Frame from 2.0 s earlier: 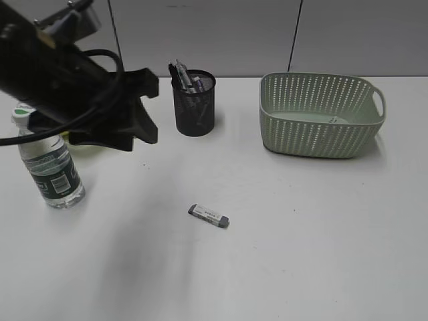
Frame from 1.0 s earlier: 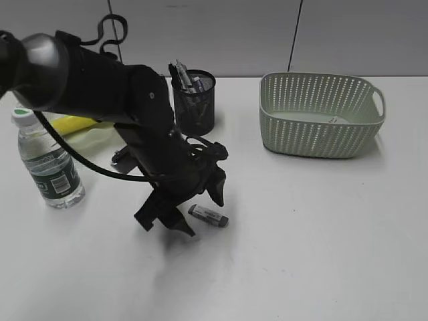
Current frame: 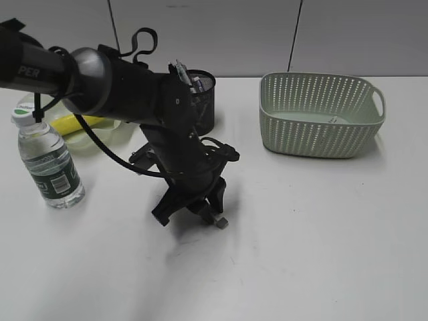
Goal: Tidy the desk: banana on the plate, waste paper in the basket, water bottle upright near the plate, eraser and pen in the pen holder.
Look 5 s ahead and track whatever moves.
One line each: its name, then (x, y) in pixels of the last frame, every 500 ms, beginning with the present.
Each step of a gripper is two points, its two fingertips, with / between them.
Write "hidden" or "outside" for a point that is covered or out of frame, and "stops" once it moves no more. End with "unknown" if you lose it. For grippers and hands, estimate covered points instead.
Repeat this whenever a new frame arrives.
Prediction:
robot's left gripper: (210, 219)/(216, 213) (216, 136)/(223, 130) (203, 45)/(211, 44) (185, 60)/(193, 59) (189, 72)/(196, 70) (185, 70)/(202, 65) outside outside outside stops

